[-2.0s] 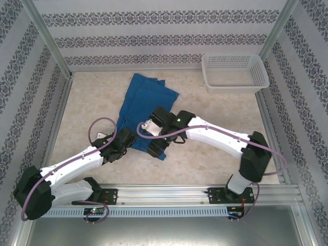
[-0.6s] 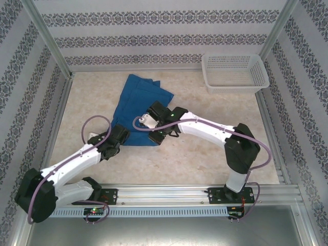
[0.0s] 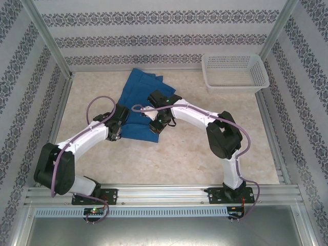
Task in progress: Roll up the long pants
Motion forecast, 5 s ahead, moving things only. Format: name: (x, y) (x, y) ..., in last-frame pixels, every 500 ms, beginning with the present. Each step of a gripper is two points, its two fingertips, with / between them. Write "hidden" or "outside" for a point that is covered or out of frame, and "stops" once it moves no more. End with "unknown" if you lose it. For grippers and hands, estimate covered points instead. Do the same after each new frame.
blue long pants: (146, 107) (148, 104) (149, 101) (148, 101) (147, 99) (145, 98) (144, 101) (147, 107) (149, 108) stops
robot's left gripper: (112, 131)/(112, 129) (116, 125)/(117, 123) (119, 124)/(120, 122) (117, 125)/(118, 123) (113, 125)/(120, 108) (108, 121)/(114, 103) (110, 132)/(117, 115) (113, 125)/(120, 108) (118, 127)/(124, 111) (124, 121)/(124, 121) (125, 122)/(126, 121)
robot's right gripper: (155, 130)/(155, 130) (151, 130)/(157, 123) (140, 144)/(145, 131) (139, 138)/(142, 125) (141, 123)/(141, 123) (139, 124)/(139, 123) (137, 121)/(137, 120) (139, 134)/(139, 133) (140, 133)/(140, 133) (140, 131)/(140, 131) (141, 141)/(150, 126)

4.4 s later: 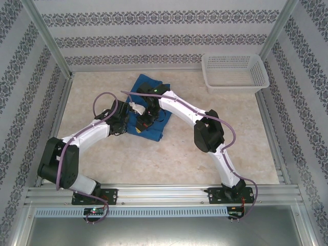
blue long pants: (150, 108) (151, 107) (151, 105) (152, 105) (150, 108) (152, 112) (157, 111) (158, 108) (158, 107) (155, 106) (155, 107)
robot's left gripper: (123, 123)/(124, 121) (125, 122)/(125, 121) (126, 122)/(126, 122) (119, 126)/(125, 113) (118, 130)/(125, 113) (125, 130)/(131, 117) (134, 122)/(135, 121) (135, 122)/(136, 120) (134, 121)/(134, 119) (126, 124)/(133, 108) (124, 126)/(131, 110)
robot's right gripper: (139, 131)/(140, 131) (142, 137)/(152, 124) (145, 141)/(150, 128) (148, 128)/(149, 126) (145, 132)/(146, 131) (145, 138)/(147, 137) (150, 140)/(158, 135) (145, 140)/(153, 128) (149, 140)/(153, 130) (150, 132)/(150, 132) (152, 127)/(152, 127)

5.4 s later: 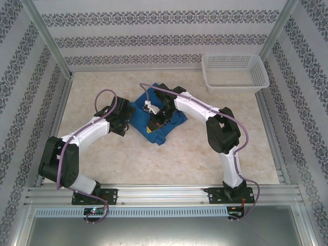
blue long pants: (157, 114) (158, 116) (159, 118) (160, 117) (159, 110) (161, 110) (164, 114) (166, 117) (166, 118) (166, 117) (165, 115)
robot's left gripper: (124, 128)/(132, 112) (133, 121)/(134, 118) (134, 120)/(135, 119) (134, 120)/(135, 119) (133, 121)/(135, 116) (130, 124)/(137, 108) (136, 118)/(146, 104) (144, 116)/(148, 111) (146, 115)/(147, 113) (144, 117)/(146, 115) (142, 117)/(144, 114)
robot's right gripper: (150, 132)/(150, 131) (149, 136)/(150, 136) (149, 139)/(160, 129) (143, 144)/(152, 130) (159, 129)/(161, 126) (162, 126)/(164, 125) (156, 128)/(159, 128) (158, 131)/(161, 131) (157, 136)/(169, 126) (158, 142)/(165, 128) (167, 130)/(168, 130)

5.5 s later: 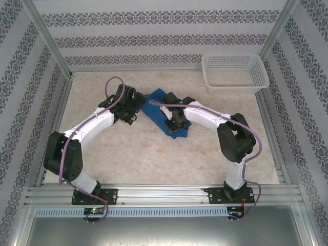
blue long pants: (165, 114) (163, 122) (167, 124) (172, 124) (172, 124) (171, 122) (170, 119) (170, 112) (167, 104) (165, 91) (174, 68)
robot's left gripper: (135, 116)/(144, 101) (138, 118)/(148, 104) (149, 119)/(159, 106) (157, 116)/(158, 115) (158, 116)/(159, 115) (155, 115)/(156, 113) (152, 115)/(153, 112) (139, 99)/(145, 83) (135, 115)/(142, 99) (131, 114)/(139, 98) (127, 111)/(135, 95)
robot's right gripper: (173, 130)/(174, 129) (168, 136)/(169, 136) (170, 137)/(172, 137) (174, 137)/(181, 137) (161, 141)/(175, 128) (166, 134)/(174, 120) (170, 131)/(172, 129) (170, 122)/(172, 123) (160, 111)/(162, 112) (159, 92)/(159, 94) (170, 69)/(171, 71)

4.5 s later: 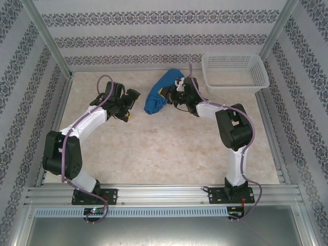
blue long pants: (165, 91) (174, 68) (214, 55) (236, 66) (237, 68) (238, 64) (237, 71) (236, 72) stops
robot's left gripper: (131, 114)/(139, 98) (127, 111)/(135, 95) (122, 107)/(129, 90) (123, 111)/(130, 94) (122, 109)/(128, 93) (124, 101)/(130, 85) (124, 105)/(130, 90) (124, 106)/(130, 90) (120, 98)/(128, 84) (99, 83)/(114, 75) (87, 117)/(104, 112)
robot's right gripper: (159, 93)/(159, 94) (169, 69)/(170, 71) (210, 49)/(211, 51) (226, 67)/(227, 69) (225, 65)/(226, 67) (229, 64)/(230, 66) (224, 74)/(228, 79) (249, 36)/(253, 41) (246, 71)/(246, 71) (234, 74)/(248, 81) (219, 111)/(237, 114)

